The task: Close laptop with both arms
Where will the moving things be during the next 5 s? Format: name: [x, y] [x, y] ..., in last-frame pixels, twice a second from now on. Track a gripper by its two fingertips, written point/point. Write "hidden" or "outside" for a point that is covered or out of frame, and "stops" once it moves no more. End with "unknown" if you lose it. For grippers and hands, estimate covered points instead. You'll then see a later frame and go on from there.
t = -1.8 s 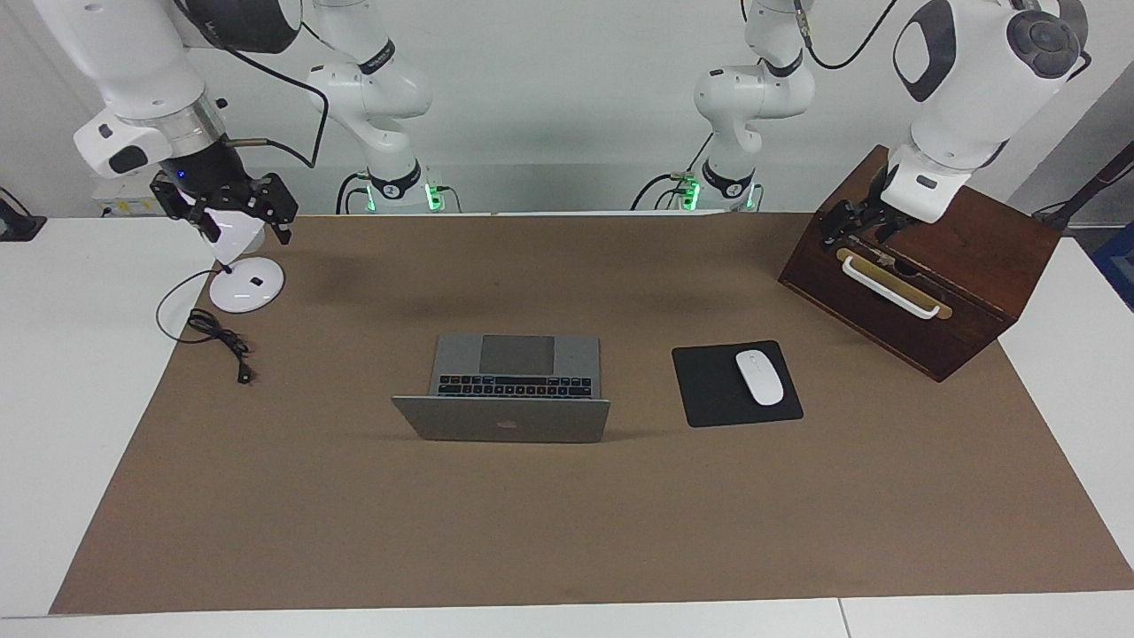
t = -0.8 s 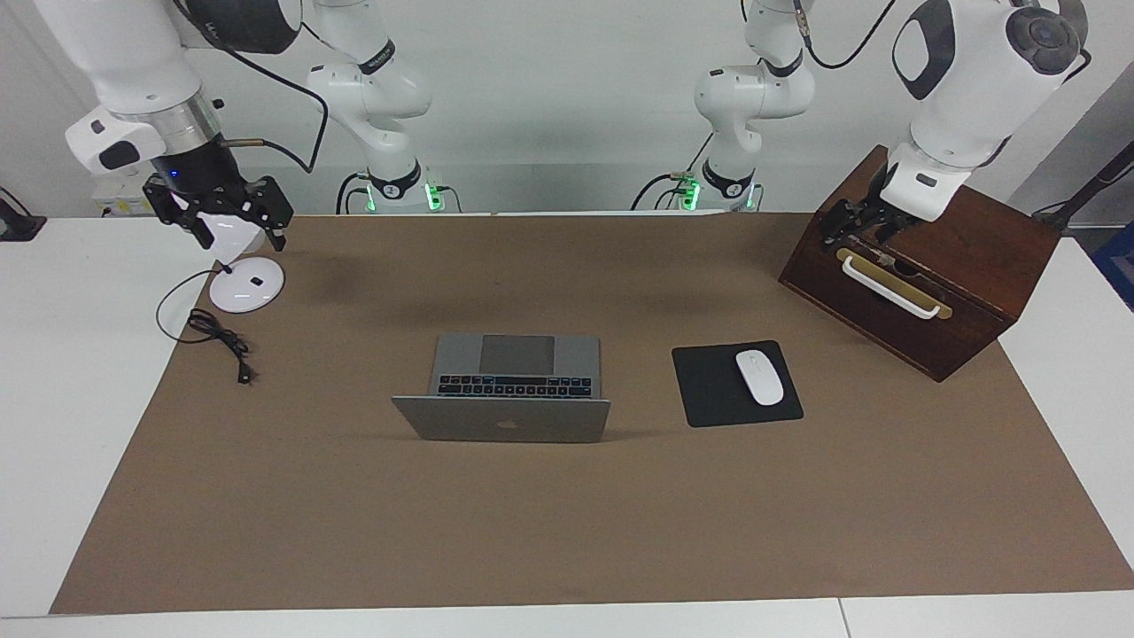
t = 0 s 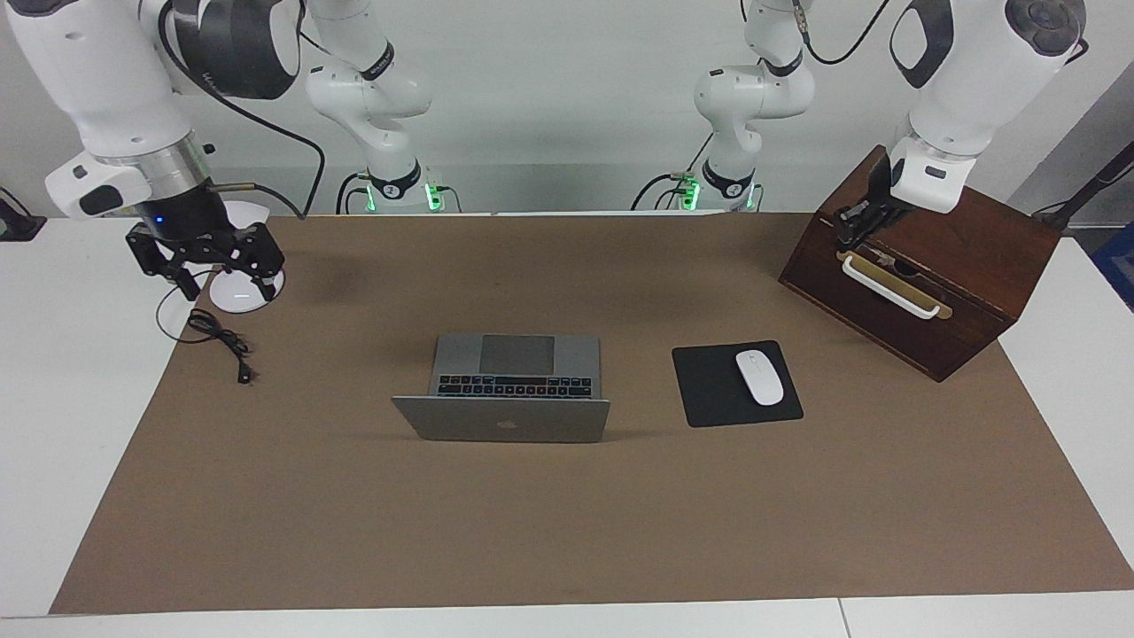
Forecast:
robot's left gripper: [841, 248]/[855, 243] [809, 260]/[809, 259] [759, 283]/[759, 283] [703, 306]/[703, 306] [664, 327]/[664, 327] [625, 344]/[625, 343] [600, 350]/[600, 350] [589, 355]/[589, 355] stops
robot's right gripper: [196, 296]/[267, 297] [199, 369]/[269, 367] [269, 461]/[318, 457] [347, 479]/[355, 478] [370, 480]/[371, 480] [436, 491]/[437, 491] [475, 477]/[476, 476] [483, 461]/[483, 461] [491, 442]/[491, 442] [491, 422]/[492, 422] [494, 409]/[494, 409]

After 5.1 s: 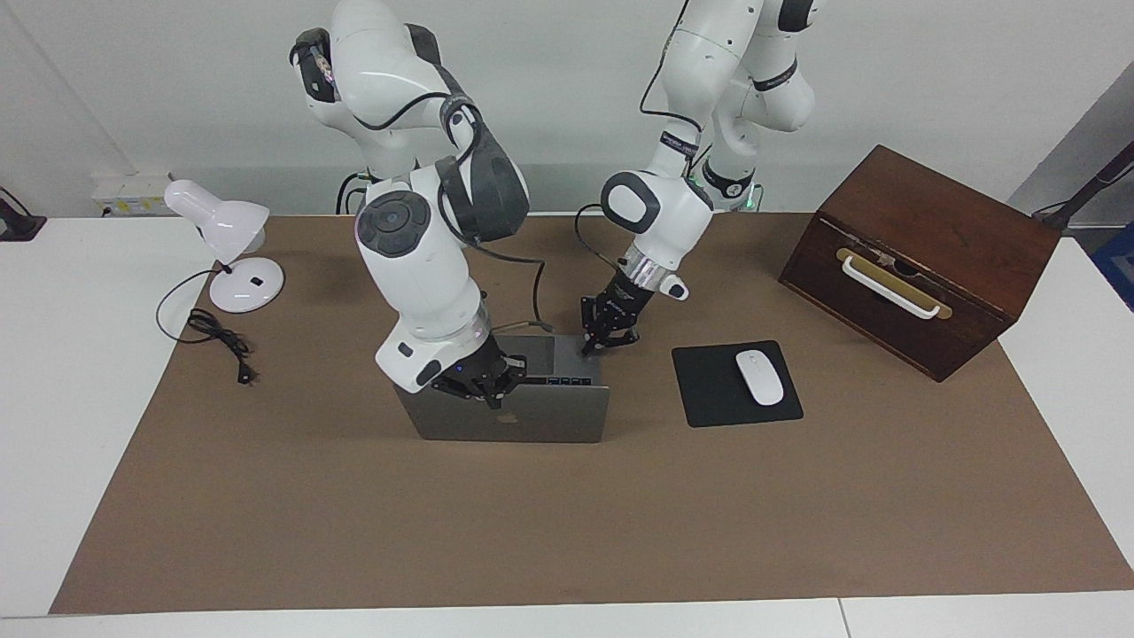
robot's right gripper: [494, 406]/[495, 406] [494, 390]/[494, 390] [488, 369]/[488, 369] [488, 356]/[488, 356] [493, 343]/[493, 343] stops

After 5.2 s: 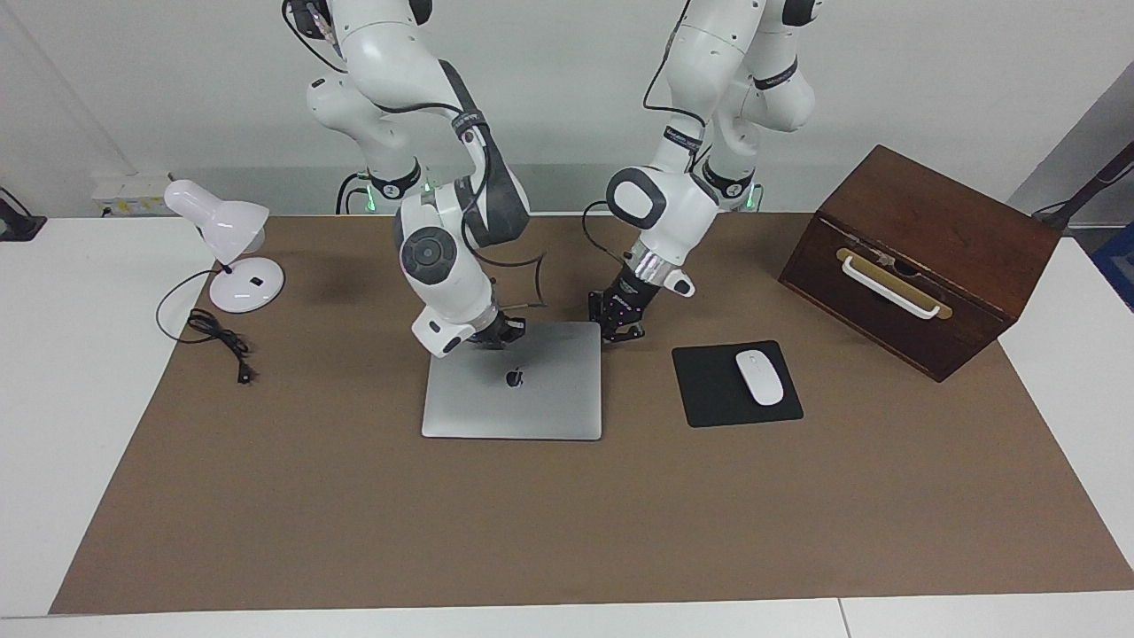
robot's left gripper: [593, 351]/[593, 351] [593, 351]/[593, 351] [593, 351]/[593, 351] [593, 351]/[593, 351] [593, 351]/[593, 351] [593, 352]/[593, 351] [605, 356]/[605, 356] [614, 359]/[614, 359] [628, 366]/[628, 366] [668, 389]/[668, 389] [710, 397]/[710, 397]
robot's right gripper: [500, 346]/[500, 346] [500, 346]/[501, 346] [502, 344]/[502, 344] [502, 342]/[503, 342] [502, 339]/[503, 339] [502, 338]/[502, 338] [498, 337]/[498, 337] [492, 337]/[492, 337] [442, 342]/[443, 342] [373, 331]/[380, 330] [276, 310]/[320, 304]

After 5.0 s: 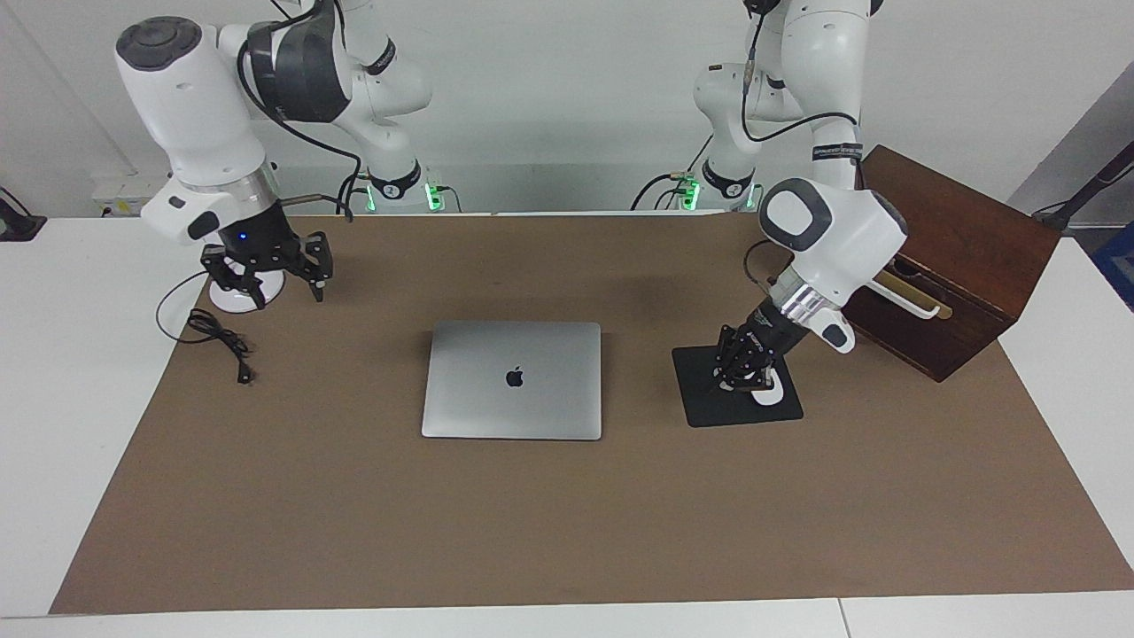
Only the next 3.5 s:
robot's left gripper: [713, 396]/[712, 395] [744, 356]/[744, 355] [767, 303]/[769, 299] [795, 254]/[822, 237] [811, 222]/[855, 205] [818, 226]/[860, 210] [820, 249]/[864, 235] [820, 258]/[865, 245]
robot's right gripper: [268, 306]/[318, 300] [240, 277]/[309, 269] [245, 266]/[313, 261] [225, 232]/[296, 230] [223, 230]/[292, 230] stops

